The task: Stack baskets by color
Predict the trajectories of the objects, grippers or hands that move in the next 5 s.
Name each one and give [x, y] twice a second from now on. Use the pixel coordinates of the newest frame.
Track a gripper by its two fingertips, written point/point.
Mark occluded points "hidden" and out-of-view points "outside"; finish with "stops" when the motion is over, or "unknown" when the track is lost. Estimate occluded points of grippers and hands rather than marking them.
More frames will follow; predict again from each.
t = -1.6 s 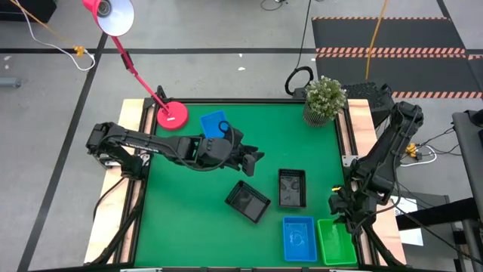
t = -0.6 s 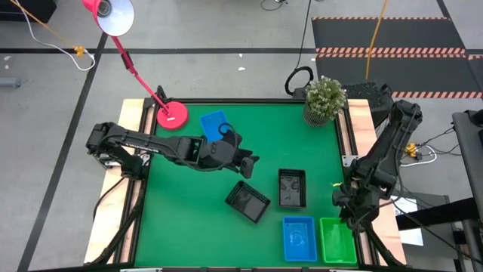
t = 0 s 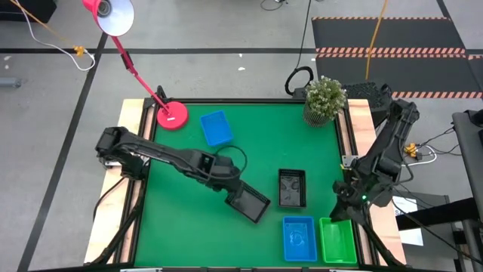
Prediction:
black plastic basket: [248, 201] [246, 200] [246, 196] [251, 181] [257, 165] [266, 159] [281, 169] [293, 176] [292, 172] [292, 168] [293, 168]
robot's left gripper: [225, 185]/[237, 190] [227, 190]/[240, 195] [228, 187]/[230, 188] [230, 174]/[230, 174] [237, 148]/[237, 148] [258, 138]/[258, 138] [280, 144]/[281, 144] [288, 161]/[288, 162] [285, 152]/[285, 153] [282, 150]/[282, 150] [281, 149]/[281, 150]
robot's right gripper: [332, 221]/[331, 218] [328, 219]/[327, 216] [317, 208]/[316, 206] [308, 192]/[307, 190] [300, 173]/[301, 172] [309, 163]/[308, 162] [324, 151]/[321, 149] [324, 152]/[322, 150] [305, 168]/[305, 164] [298, 159]/[301, 152] [295, 157]/[297, 153]

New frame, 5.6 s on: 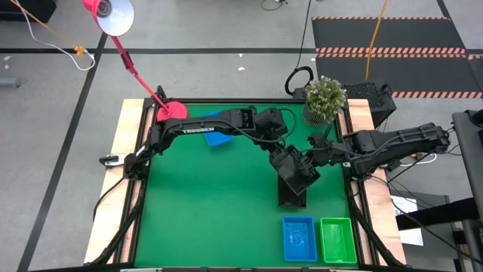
black plastic basket: [295, 170] [296, 176] [296, 178] [294, 180] [292, 182] [290, 184] stops
robot's left gripper: [283, 150]/[286, 156] [270, 118]/[276, 130] [244, 118]/[250, 128] [244, 120]/[250, 130] [244, 119]/[250, 128] [246, 118]/[252, 127] [246, 118]/[251, 128] [246, 117]/[252, 127] [246, 131]/[252, 140] [253, 158]/[263, 163] [264, 178]/[274, 178]
robot's right gripper: [300, 158]/[300, 158] [302, 167]/[302, 167] [303, 171]/[303, 171] [305, 178]/[305, 179] [303, 176]/[304, 176] [303, 177]/[303, 177] [299, 182]/[301, 182] [303, 183]/[306, 183] [307, 184]/[310, 184] [322, 182]/[324, 182] [331, 175]/[334, 174]

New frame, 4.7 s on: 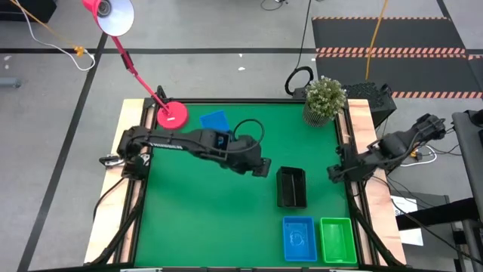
robot's left gripper: [253, 167]/[263, 170] [270, 181]/[280, 181] [275, 183]/[285, 184] [280, 182]/[284, 182] [283, 181]/[284, 181] [258, 155]/[259, 155] [217, 117]/[226, 120] [207, 98]/[211, 103] [194, 115]/[201, 119] [198, 117]/[205, 121] [210, 114]/[213, 118]
robot's right gripper: [328, 178]/[331, 178] [331, 174]/[333, 173] [331, 171]/[333, 169] [331, 169]/[333, 168] [330, 168]/[333, 167] [331, 170]/[333, 168] [328, 172]/[331, 171] [313, 179]/[315, 179] [306, 171]/[308, 172] stops

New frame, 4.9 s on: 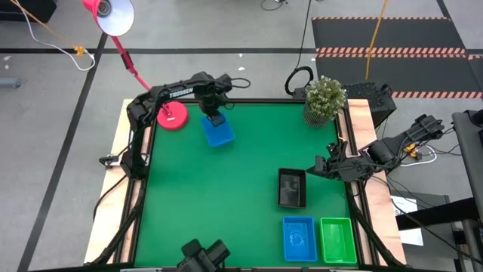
blue plastic basket: [217, 129] [220, 128] [220, 128] [228, 142] [242, 161] [267, 187] [280, 193] [285, 193] [283, 190] [281, 187] [277, 185]
robot's left gripper: [209, 115]/[212, 119] [214, 114]/[215, 114] [214, 113]/[217, 117] [215, 117]/[215, 118] [233, 147]/[233, 148] [251, 173]/[251, 173] [274, 175]/[274, 175] [275, 172]/[275, 172] [275, 170]/[275, 171] [276, 165]/[276, 166] [278, 166]/[278, 167]
robot's right gripper: [307, 171]/[309, 172] [305, 172]/[307, 173] [306, 172]/[307, 172] [305, 171]/[307, 171] [301, 161]/[302, 160] [295, 165]/[295, 162] [283, 178]/[282, 167] [291, 168]/[291, 157] [282, 169]/[282, 160] [278, 163]/[279, 158] [278, 159]/[278, 159]

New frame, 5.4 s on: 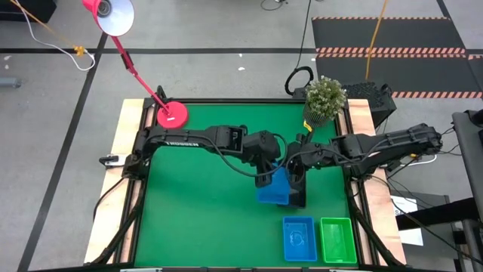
blue plastic basket: [273, 184] [282, 191] [305, 213] [305, 232] [303, 237] [302, 239] stops
robot's left gripper: [276, 164]/[276, 169] [265, 154]/[269, 166] [255, 148]/[260, 157] [255, 154]/[260, 161] [255, 158]/[260, 165] [255, 159]/[260, 167] [255, 158]/[260, 165] [255, 155]/[260, 162] [255, 151]/[259, 159] [243, 137]/[244, 139] [235, 123]/[235, 123]
robot's right gripper: [278, 159]/[278, 159] [283, 166]/[283, 166] [308, 187]/[308, 187] [307, 210]/[307, 209] [306, 211]/[306, 211] [307, 211]/[307, 211] [305, 219]/[305, 219] [305, 220]/[305, 217] [310, 209]/[309, 205] [309, 184]/[309, 184] [306, 159]/[306, 159]

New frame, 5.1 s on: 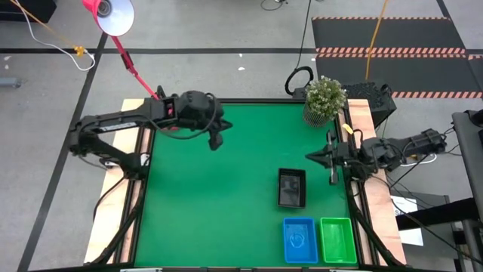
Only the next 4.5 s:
robot's left gripper: [233, 126]/[233, 126] [219, 135]/[219, 135] [223, 140]/[223, 140] [227, 145]/[227, 145] [228, 145]/[228, 145] [225, 141]/[225, 141] [223, 142]/[223, 142] [215, 156]/[215, 156] [200, 170]/[200, 170] [190, 169]/[190, 169]
robot's right gripper: [305, 157]/[305, 157] [308, 156]/[308, 156] [312, 167]/[312, 167] [308, 172]/[308, 172] [306, 164]/[306, 164] [303, 161]/[303, 161] stops

